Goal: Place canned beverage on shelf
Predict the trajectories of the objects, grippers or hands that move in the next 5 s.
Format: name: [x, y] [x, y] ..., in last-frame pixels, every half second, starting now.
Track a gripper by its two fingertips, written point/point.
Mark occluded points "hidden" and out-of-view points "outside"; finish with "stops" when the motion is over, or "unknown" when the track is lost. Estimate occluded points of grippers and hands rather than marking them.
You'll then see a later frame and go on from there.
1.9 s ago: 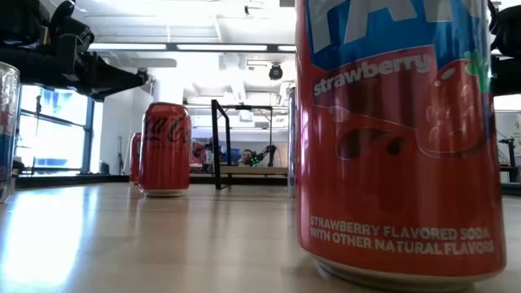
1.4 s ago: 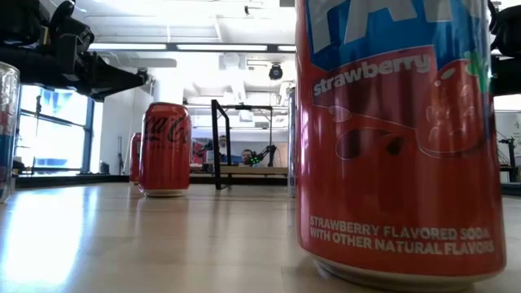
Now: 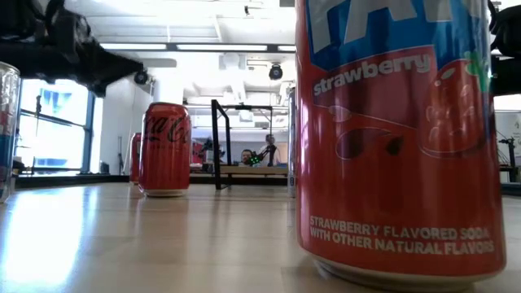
slim silver can: [308, 142] [308, 142] [308, 142] [308, 142] [308, 142] [308, 142] [308, 142] [305, 141] [279, 102] [261, 110] [259, 132]
robot's left gripper: [144, 63]/[143, 62] [191, 41]/[191, 41] [250, 42]/[250, 41] [288, 70]/[289, 60] [297, 80]/[298, 69] [297, 95]/[298, 83] [306, 112]/[310, 101] [310, 121]/[319, 114] [277, 65]/[283, 59] [264, 107]/[271, 103] [265, 119]/[272, 117]

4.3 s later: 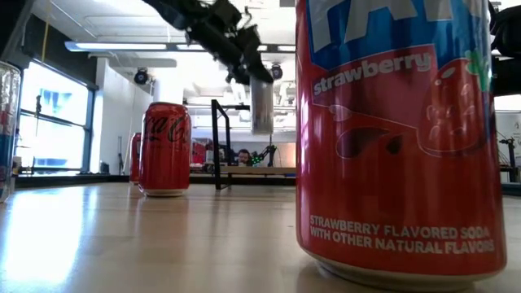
slim silver can: [261, 101] [260, 123] [260, 136] stops
robot's left gripper: [266, 88]/[273, 83] [266, 115]/[273, 112] [264, 119]/[272, 116] [263, 118]/[271, 117] [262, 106]/[271, 105] [249, 79]/[254, 79] [220, 74]/[220, 74] [203, 62]/[203, 62] [205, 51]/[205, 51] stops
robot's right gripper: [393, 102]/[393, 102] [393, 102]/[393, 102] [393, 102]/[393, 102] [393, 102]/[393, 102] [393, 102]/[393, 102] [393, 102]/[393, 102] [393, 102]/[393, 102] [393, 102]/[393, 102] [393, 105]/[393, 105] [393, 102]/[393, 102] [404, 44]/[404, 44]

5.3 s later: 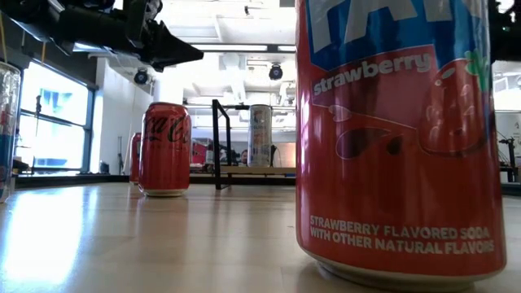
robot's right gripper: [400, 44]/[399, 47] [399, 71]/[400, 89] [423, 104]/[425, 116] [424, 130]/[426, 134] [418, 103]/[421, 111] [417, 130]/[419, 134] [418, 130]/[419, 138] [460, 126]/[455, 128] [462, 172]/[453, 166] [470, 193]/[460, 185] [409, 182]/[418, 187]

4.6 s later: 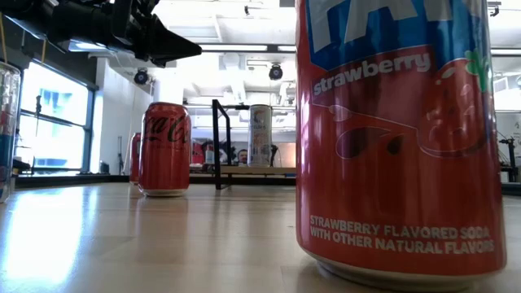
red soda can: hidden hidden hidden hidden [510, 128] [512, 139] [515, 145] [495, 148] [479, 150] hidden hidden
robot's right gripper: [462, 192]/[455, 186] [387, 176]/[399, 185] [367, 165]/[383, 179] [438, 95]/[462, 110] [512, 108]/outside [514, 124]/outside [498, 119]/outside [438, 113]/[458, 132] [397, 114]/[410, 130] [390, 86]/[394, 96] [468, 128]/[469, 130]

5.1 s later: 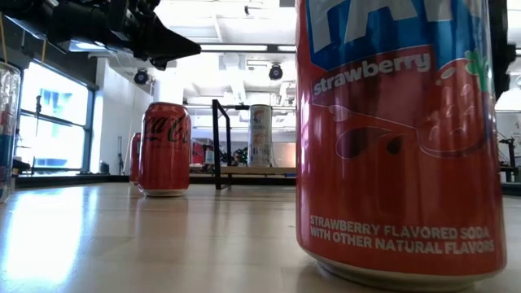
robot's right gripper: [469, 144]/[470, 145] [389, 144]/[389, 144] [352, 118]/[352, 118] [357, 81]/[366, 95] [353, 124]/[367, 129] [354, 144]/[369, 145] [332, 115]/[340, 121] [300, 123]/[299, 123] [293, 135]/[292, 135] [299, 134]/[296, 131] [292, 107]/[294, 106]

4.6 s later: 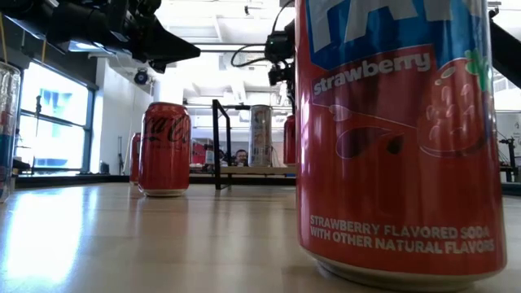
robot's left gripper: [200, 52]/[200, 52] [200, 52]/[200, 52] [201, 49]/[201, 49] [202, 44]/[202, 44] [202, 45]/[202, 45] [203, 46]/[203, 46] [203, 50]/[203, 50] [201, 39]/[201, 39] [116, 25]/[115, 25] [58, 46]/[42, 20] [28, 64]/outside
robot's right gripper: [297, 130]/[295, 128] [294, 105]/[296, 105] [294, 117]/[294, 117] [296, 135]/[296, 135] [297, 134]/[297, 134] [300, 134]/[300, 134] [299, 117]/[299, 117] [307, 78]/[307, 78] [307, 54]/[307, 54] [307, 58]/[307, 58] [307, 60]/[307, 60]

